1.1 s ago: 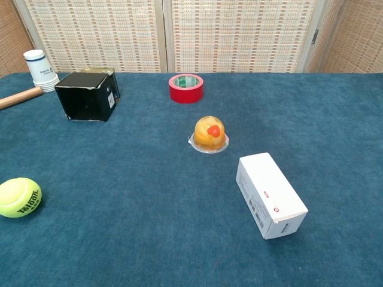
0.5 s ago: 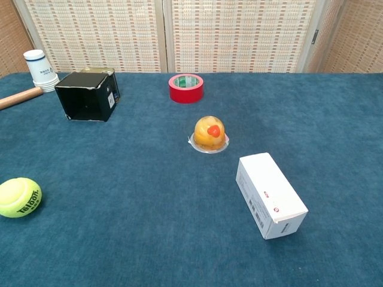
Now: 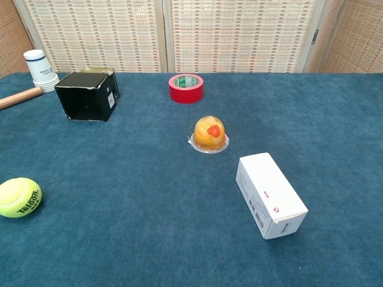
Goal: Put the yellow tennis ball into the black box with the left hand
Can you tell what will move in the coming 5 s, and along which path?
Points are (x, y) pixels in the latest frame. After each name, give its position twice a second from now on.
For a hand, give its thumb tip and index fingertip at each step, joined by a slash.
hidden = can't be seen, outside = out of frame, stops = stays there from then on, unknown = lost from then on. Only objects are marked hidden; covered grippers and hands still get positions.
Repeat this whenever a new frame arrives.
yellow tennis ball: (19, 197) (19, 197) (19, 197) (19, 197) (19, 197) (19, 197) (30, 181) (45, 167) (54, 157) (64, 145) (77, 127)
left robot hand: outside outside outside outside (16, 251)/(5, 257) (31, 227)/(17, 236) (48, 203)/(32, 210) (59, 182)/(45, 188) (68, 175)/(53, 179) (78, 168)/(62, 171) (91, 149)/(79, 151)

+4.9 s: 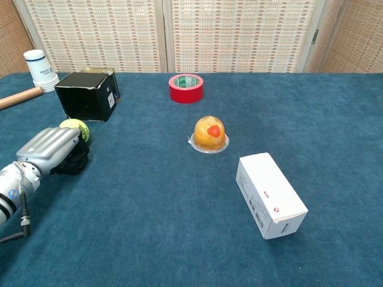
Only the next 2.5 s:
yellow tennis ball: (74, 132) (88, 110) (84, 102) stops
left robot hand: (87, 152)/(73, 155) (108, 135)/(105, 133) (108, 129)/(109, 101) (106, 139)/(108, 111) (89, 141)/(91, 113) (68, 140)/(69, 108)

